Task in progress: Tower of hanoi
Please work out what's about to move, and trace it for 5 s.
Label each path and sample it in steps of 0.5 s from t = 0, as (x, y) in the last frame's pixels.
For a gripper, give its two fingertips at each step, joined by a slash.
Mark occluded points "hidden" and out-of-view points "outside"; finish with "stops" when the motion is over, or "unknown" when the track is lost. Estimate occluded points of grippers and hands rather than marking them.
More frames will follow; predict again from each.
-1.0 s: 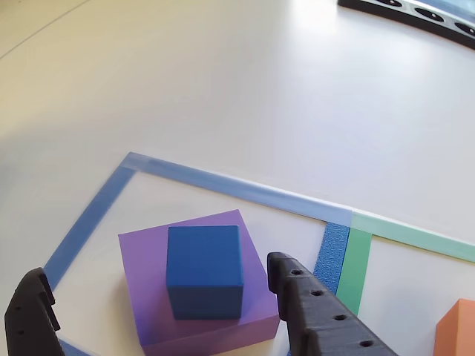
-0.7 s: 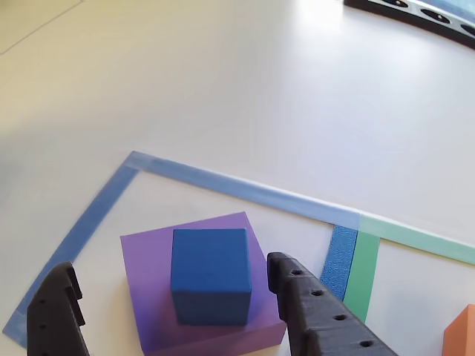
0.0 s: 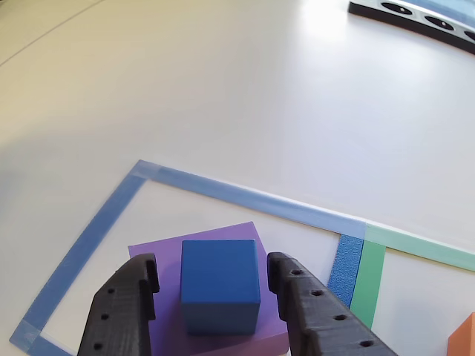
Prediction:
small blue cube: (220, 288) (232, 272) stops
black robot gripper: (151, 255)/(273, 255) (189, 255)/(275, 255) stops

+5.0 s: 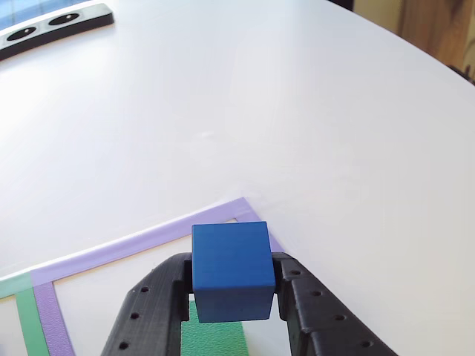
small blue cube: (232, 272) (232, 272) (232, 273) (230, 274) (228, 317) (235, 353) (268, 180) (326, 110) (349, 117) (373, 161) (398, 205)
black robot gripper: (189, 255)/(275, 255) (189, 255)/(275, 255) (185, 255)/(274, 255) (167, 255)/(273, 255) (110, 258)/(273, 255) (192, 256)/(273, 255) (230, 258)/(273, 255) (210, 258)/(273, 255) (127, 257)/(273, 255) (85, 265)/(273, 255) (44, 273)/(273, 255)

